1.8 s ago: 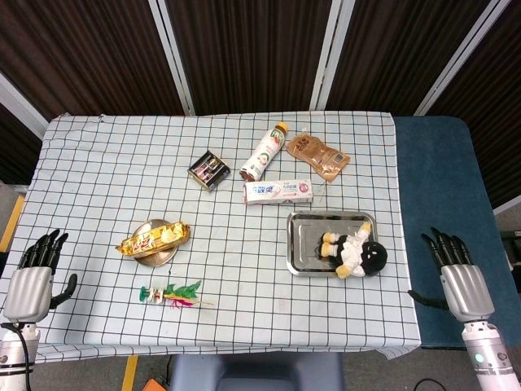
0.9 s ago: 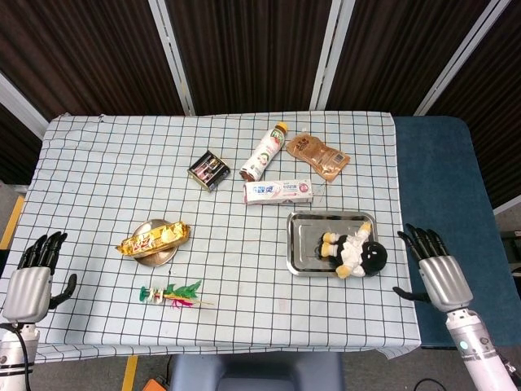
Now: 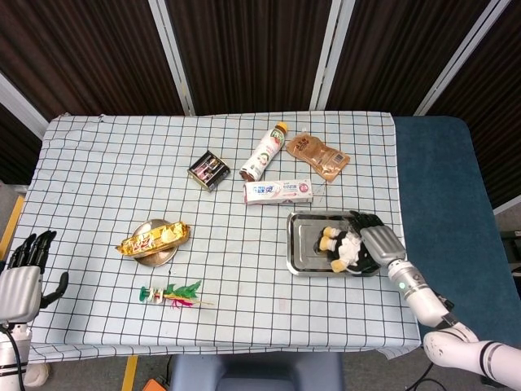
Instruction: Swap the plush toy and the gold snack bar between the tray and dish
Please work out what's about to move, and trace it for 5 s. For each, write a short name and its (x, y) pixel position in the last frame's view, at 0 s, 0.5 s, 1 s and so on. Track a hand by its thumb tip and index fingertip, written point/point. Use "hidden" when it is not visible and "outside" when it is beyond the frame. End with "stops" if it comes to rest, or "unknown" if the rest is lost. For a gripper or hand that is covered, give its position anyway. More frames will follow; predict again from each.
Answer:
black and white plush toy: (351, 249) (350, 249) (322, 242) (276, 226) (245, 222) (237, 223) stops
left hand: (65, 273)/(55, 231) (65, 272)/(55, 231) (63, 272)/(52, 231) (57, 270)/(46, 229) (53, 268)/(42, 228) (56, 268)/(46, 228) (84, 266)/(79, 225) (125, 262)/(128, 219) (162, 259)/(168, 216) (171, 255)/(176, 217) (168, 253)/(172, 218)
right hand: (352, 272)/(348, 218) (352, 272)/(345, 227) (327, 265)/(319, 218) (282, 247)/(271, 204) (254, 240)/(236, 197) (267, 247)/(248, 201) (340, 264)/(338, 213) (420, 282)/(435, 227) (417, 286)/(431, 232) stops

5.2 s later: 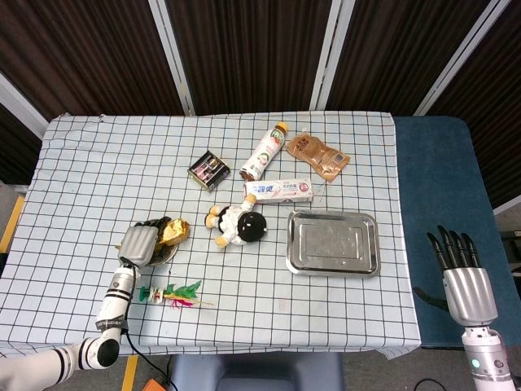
black and white plush toy: (237, 223) (237, 223) (237, 223) (237, 223) (237, 223) (237, 223) (237, 223) (237, 223) (236, 222) (225, 222) (186, 222)
gold snack bar: (154, 238) (173, 245) (215, 282) (237, 284) (239, 280) stops
left hand: (166, 252)/(169, 219) (183, 256)/(186, 229) (221, 292)/(230, 265) (245, 296)/(252, 268) (232, 285)/(244, 251) (223, 259)/(235, 222) (229, 243)/(241, 208) (236, 240)/(248, 206) (234, 238)/(245, 204) (220, 240)/(233, 209) (180, 241)/(193, 208)
right hand: (414, 288)/(427, 233) (418, 288)/(435, 232) (421, 291)/(443, 235) (421, 293)/(444, 237) (420, 293)/(443, 237) (417, 294)/(438, 238) (413, 297)/(430, 240) (410, 301)/(425, 243) stops

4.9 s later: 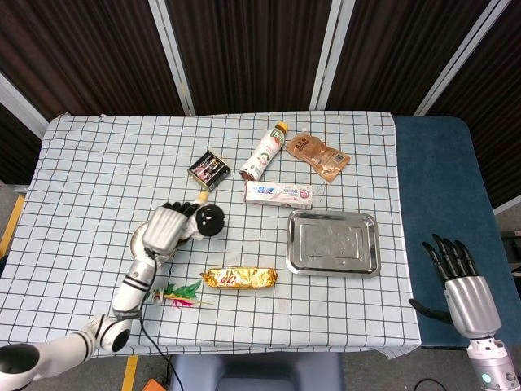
black and white plush toy: (193, 220) (160, 229) (150, 232) stops
gold snack bar: (240, 278) (240, 278) (240, 278) (240, 278) (240, 278) (240, 278) (240, 279) (241, 274) (280, 254) (335, 247) (342, 255)
left hand: (187, 239)/(199, 206) (152, 248)/(165, 215) (148, 247)/(156, 218) (138, 242)/(142, 207) (102, 271)/(107, 238) (88, 278)/(93, 246) (83, 277)/(87, 246) (83, 277)/(87, 248) stops
right hand: (409, 300)/(422, 243) (409, 299)/(422, 242) (409, 298)/(423, 241) (408, 297)/(421, 240) (382, 297)/(383, 240) (321, 300)/(305, 248) (270, 300)/(249, 260) (256, 287)/(246, 260) (293, 269)/(289, 241) (344, 264)/(346, 236) (358, 273)/(354, 220)

